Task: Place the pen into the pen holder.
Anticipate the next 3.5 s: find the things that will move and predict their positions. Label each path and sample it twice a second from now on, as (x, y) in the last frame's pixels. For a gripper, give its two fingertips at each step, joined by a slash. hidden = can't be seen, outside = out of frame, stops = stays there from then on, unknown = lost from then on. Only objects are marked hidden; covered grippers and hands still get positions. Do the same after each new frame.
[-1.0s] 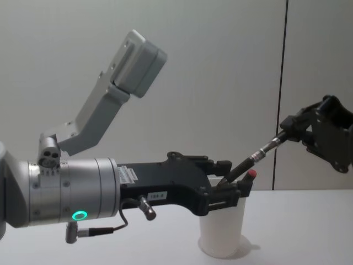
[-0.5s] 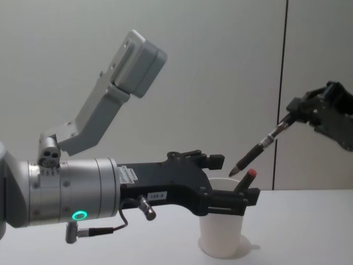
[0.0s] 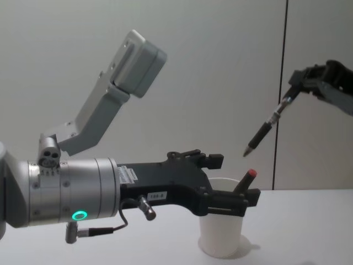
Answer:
black and silver pen: (275, 117) (266, 93) (246, 102) (231, 126) (226, 153) (221, 181) (217, 203) (217, 203)
right gripper: (292, 79)/(296, 86) (274, 60)/(279, 65) (249, 72)/(254, 75) (232, 97)/(237, 98) (224, 110)/(233, 110) (216, 123)/(230, 121) (209, 133)/(228, 129) (208, 129)/(233, 126)

